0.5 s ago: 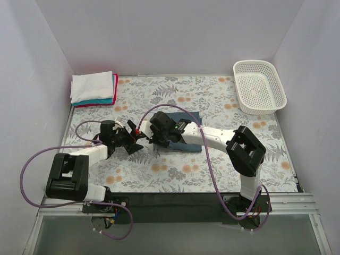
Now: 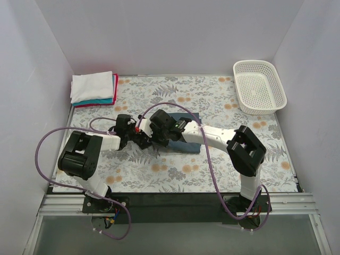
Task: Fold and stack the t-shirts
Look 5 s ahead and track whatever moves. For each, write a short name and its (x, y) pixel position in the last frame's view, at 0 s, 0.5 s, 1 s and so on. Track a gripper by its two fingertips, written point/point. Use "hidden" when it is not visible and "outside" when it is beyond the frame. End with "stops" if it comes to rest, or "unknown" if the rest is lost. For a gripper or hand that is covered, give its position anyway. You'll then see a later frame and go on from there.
folded dark blue t-shirt: (178, 133) (177, 134) (176, 134) (167, 127) (157, 120) (136, 98) (124, 87) (118, 77) (117, 70) (117, 68) (113, 69)
robot's left gripper: (154, 142)/(160, 128) (155, 131)/(159, 123) (157, 126)/(160, 119) (158, 123)/(159, 122) (147, 113)/(149, 113) (120, 81)/(122, 81) (111, 63)/(113, 63) (112, 60)/(114, 60) (111, 49)/(113, 50) (110, 49)/(112, 49) (104, 49)/(106, 49)
robot's right gripper: (157, 143)/(157, 143) (157, 137)/(157, 137) (155, 136)/(155, 136) (152, 134)/(152, 134) (160, 132)/(169, 119) (173, 130)/(183, 118) (173, 131)/(183, 118) (173, 131)/(183, 118) (173, 131)/(183, 118) (174, 132)/(183, 119) (173, 133)/(183, 121)

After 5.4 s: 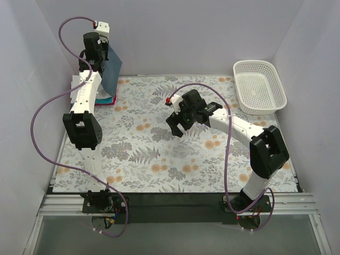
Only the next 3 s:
folded dark blue t-shirt: (109, 71) (103, 74) (100, 78) (97, 80) (93, 82) (91, 82) (90, 82)
robot's left gripper: (99, 50)/(101, 50) (88, 54)/(90, 55) (83, 61)/(85, 61) (77, 66)/(81, 67) (59, 55)/(78, 60) (91, 60)/(111, 63) (117, 121)/(133, 120)
robot's right gripper: (173, 133)/(182, 121) (172, 133)/(182, 121) (172, 135)/(181, 123) (171, 135)/(180, 123) (173, 133)/(182, 122) (211, 110)/(224, 104) (222, 137)/(235, 134)

